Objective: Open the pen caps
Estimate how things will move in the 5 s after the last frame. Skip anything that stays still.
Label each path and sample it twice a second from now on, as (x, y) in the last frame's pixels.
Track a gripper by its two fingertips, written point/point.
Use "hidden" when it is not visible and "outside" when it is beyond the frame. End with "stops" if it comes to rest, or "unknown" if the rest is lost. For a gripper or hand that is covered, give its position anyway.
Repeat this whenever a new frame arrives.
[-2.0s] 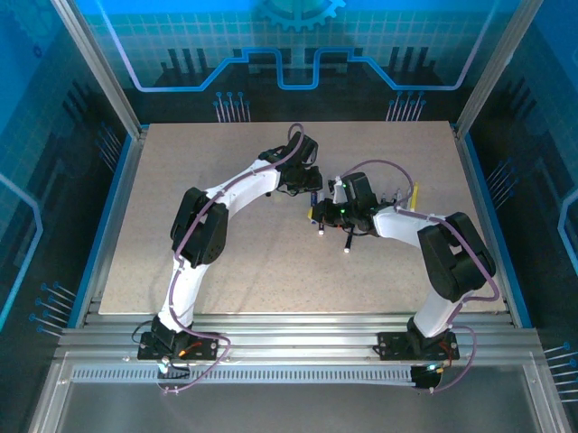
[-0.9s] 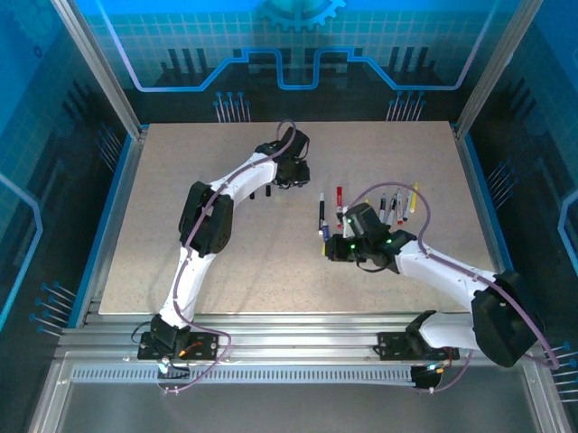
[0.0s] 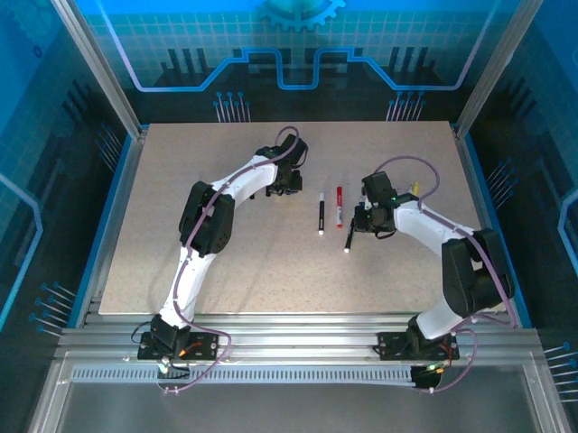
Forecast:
blue marker: (365, 214) (367, 219) (371, 221) stops
robot's left gripper: (285, 189)/(290, 189) (283, 193)/(291, 192) (283, 193)/(293, 193) (291, 187)/(301, 187) (310, 193)/(321, 194) (314, 195)/(326, 196) (314, 196)/(324, 197) (313, 196)/(319, 196) (314, 195)/(315, 195) (317, 191)/(318, 190) (321, 192)/(322, 192)
robot's right gripper: (361, 224)/(364, 224) (363, 228)/(365, 228) (367, 226)/(377, 227) (367, 215)/(378, 216) (349, 223)/(366, 224) (345, 224)/(363, 225) (343, 222)/(360, 224) (340, 223)/(356, 225) (333, 225)/(347, 228) (320, 221)/(334, 224) (314, 217)/(326, 221)

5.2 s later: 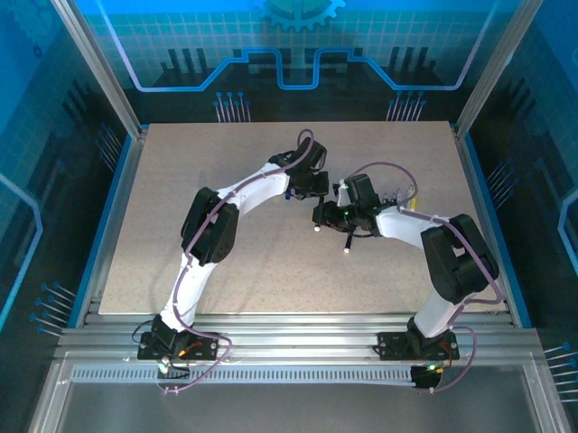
black marker with white end: (320, 210) (319, 212) (319, 214) (319, 215) (318, 216) (311, 235) (310, 250) (347, 224) (367, 218) stops
white pen cap: hidden hidden hidden hidden (319, 195) (316, 187) (308, 179) (299, 189) stops
robot's left gripper: (321, 192)/(323, 191) (320, 191)/(322, 191) (319, 193)/(323, 193) (318, 194)/(323, 193) (318, 194)/(321, 194) (315, 193)/(318, 192) (304, 170)/(306, 169) (296, 190)/(298, 190) stops
robot's right gripper: (313, 217)/(323, 221) (316, 220)/(317, 220) (317, 223)/(318, 223) (317, 223)/(318, 224) (316, 224)/(316, 225) (313, 225)/(314, 225) (306, 267)/(307, 267) (353, 227)/(354, 227) (367, 229)/(368, 229) stops

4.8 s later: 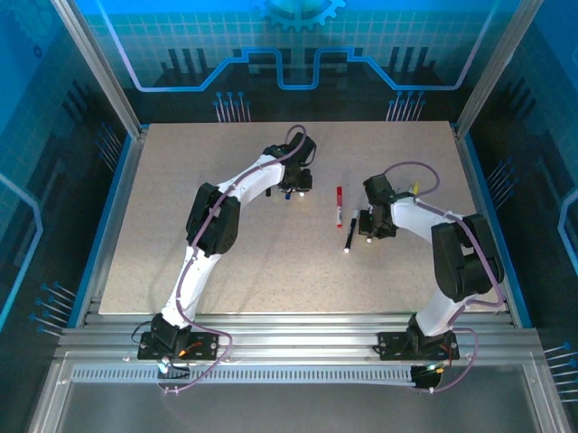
robot's left gripper: (296, 188)/(302, 188) (299, 188)/(300, 188) (299, 197)/(299, 197) (292, 197)/(302, 197) (291, 191)/(303, 191) (310, 187)/(321, 186) (320, 196)/(331, 195) (321, 196)/(331, 194) (314, 200)/(324, 198) stops
robot's right gripper: (369, 231)/(371, 231) (369, 230)/(372, 230) (367, 230)/(374, 231) (365, 227)/(376, 229) (364, 223)/(375, 225) (353, 220)/(361, 221) (339, 214)/(349, 215) (334, 217)/(343, 218) (336, 217)/(342, 218) (338, 217)/(341, 217) (328, 225)/(330, 225)

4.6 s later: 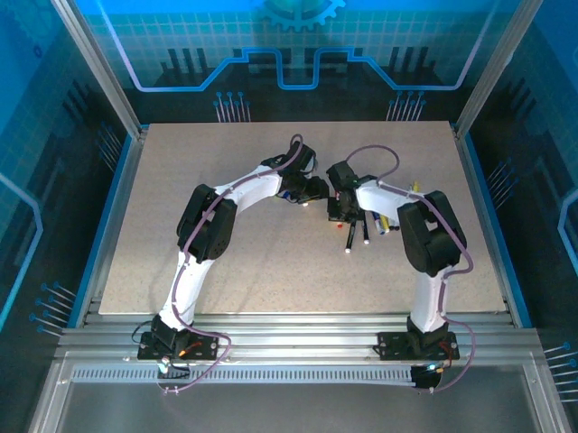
red marker: (340, 208) (331, 210) (323, 211) (322, 211) (322, 211) (322, 212) (322, 214) (321, 241) (322, 265) (334, 248) (332, 228)
red pen cap: (338, 192) (330, 193) (321, 194) (321, 194) (322, 193) (322, 194) (322, 196) (318, 222) (318, 245) (331, 228) (331, 209)
robot's left gripper: (314, 199)/(325, 196) (314, 197)/(326, 194) (316, 196)/(324, 194) (321, 195)/(321, 195) (321, 195)/(322, 195) (322, 195)/(324, 194) (322, 193)/(326, 191) (325, 195)/(328, 194) (311, 163)/(311, 163) (307, 185)/(319, 182) (322, 191)/(336, 188)
robot's right gripper: (337, 217)/(340, 218) (327, 225)/(329, 225) (323, 221)/(325, 221) (322, 222)/(324, 222) (319, 221)/(324, 222) (320, 221)/(321, 221) (318, 222)/(320, 223) (320, 228)/(323, 228) (317, 278)/(319, 278) (331, 257)/(333, 257) (329, 238)/(331, 238)

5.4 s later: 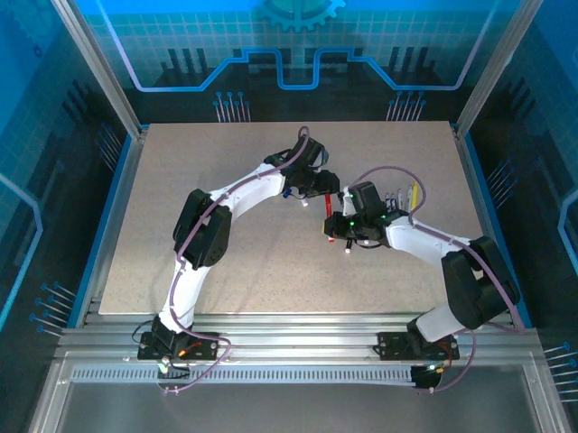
red marker: (329, 218) (328, 216) (326, 213) (325, 230) (324, 260) (332, 247) (334, 228) (334, 219) (332, 224) (334, 251) (357, 232)
red pen cap: (328, 198) (327, 196) (326, 194) (323, 210) (320, 240) (329, 227) (332, 207) (332, 199) (332, 185) (335, 150) hidden
robot's left gripper: (325, 192)/(336, 190) (328, 192)/(334, 191) (327, 191)/(332, 190) (328, 189)/(332, 188) (316, 157)/(317, 157) (316, 182)/(327, 179) (329, 194)/(338, 191) (335, 197)/(341, 195) (336, 196)/(339, 195) (326, 158)/(329, 156) (329, 184)/(332, 184)
robot's right gripper: (325, 228)/(327, 228) (324, 224)/(326, 224) (322, 220)/(324, 221) (322, 222)/(324, 222) (319, 278)/(321, 278) (330, 255)/(332, 255) (331, 236)/(333, 237) (330, 227)/(332, 227) (328, 224)/(330, 225) (329, 267)/(331, 267) (356, 239)/(358, 239)

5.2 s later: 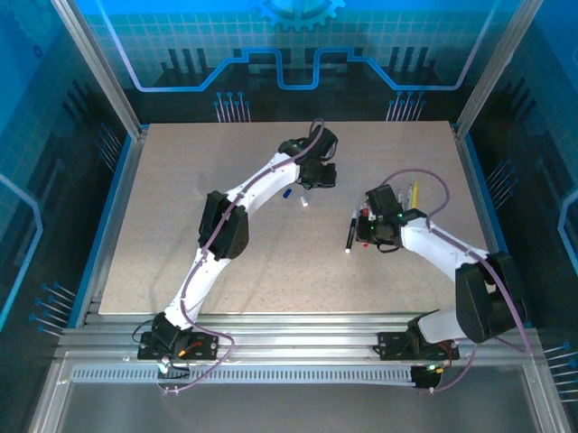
black marker with white cap: (352, 232) (351, 231) (350, 231) (349, 231) (350, 231) (348, 231) (348, 231) (344, 231) (338, 231) (332, 231) (329, 231)
robot's left gripper: (324, 184)/(328, 184) (313, 198)/(317, 198) (309, 199)/(313, 199) (307, 199)/(315, 199) (305, 199)/(314, 199) (315, 193)/(324, 192) (321, 196)/(329, 194) (320, 198)/(329, 197) (320, 199)/(329, 198) stops
robot's right gripper: (362, 233)/(365, 233) (359, 229)/(362, 230) (359, 233)/(362, 234) (362, 232)/(370, 232) (366, 226)/(376, 226) (347, 225)/(360, 226) (341, 236)/(352, 237) (343, 237)/(351, 238) (346, 237)/(349, 237) (335, 239)/(337, 239) (329, 237)/(331, 237)

